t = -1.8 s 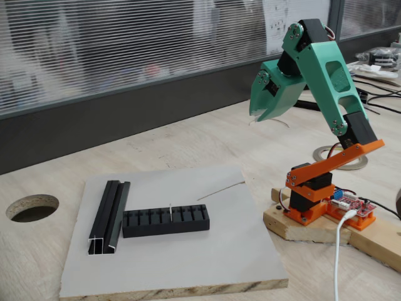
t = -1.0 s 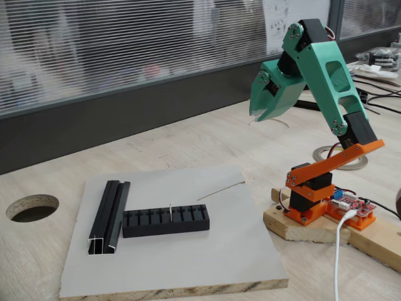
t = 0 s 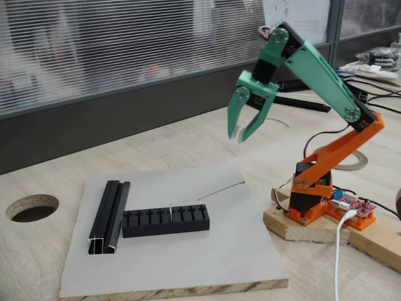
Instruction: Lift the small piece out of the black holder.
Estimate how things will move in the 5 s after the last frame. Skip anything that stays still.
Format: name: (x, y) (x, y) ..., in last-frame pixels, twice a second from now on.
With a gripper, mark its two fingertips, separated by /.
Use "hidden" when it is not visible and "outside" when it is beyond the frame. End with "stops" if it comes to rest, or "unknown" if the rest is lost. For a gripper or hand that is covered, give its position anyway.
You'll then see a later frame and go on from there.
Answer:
gripper: (254, 151)/(247, 149) (220, 160)/(213, 158) (217, 161)/(211, 158) (215, 175)/(208, 173) (194, 198)/(187, 197) (186, 206)/(176, 204) (189, 219)/(161, 217) (190, 215)/(163, 212) (190, 220)/(163, 219) (191, 224)/(163, 223) (193, 229)/(166, 229)

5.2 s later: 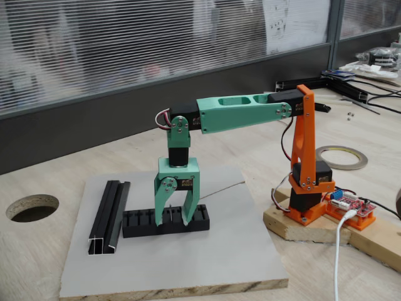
small thin metal piece: (170, 214) (170, 214) (170, 214) (170, 214) (166, 215) (162, 216) (157, 199) (151, 176) (154, 154) (159, 133) (165, 111)
black slotted holder: (166, 221) (166, 221) (166, 221) (165, 221) (161, 222) (157, 222) (155, 223) stops
black aluminium profile: (109, 218) (109, 218) (109, 218) (109, 218) (106, 218) (103, 218) (101, 218) stops
gripper: (193, 229)/(166, 229) (193, 229)/(166, 229) (193, 229)/(166, 229) (193, 229)/(166, 229) (190, 229)/(175, 229) (167, 230)/(165, 230) (163, 219)/(161, 218) (157, 188)/(155, 187) (158, 161)/(156, 160) (164, 135)/(162, 134) (169, 121)/(167, 119)

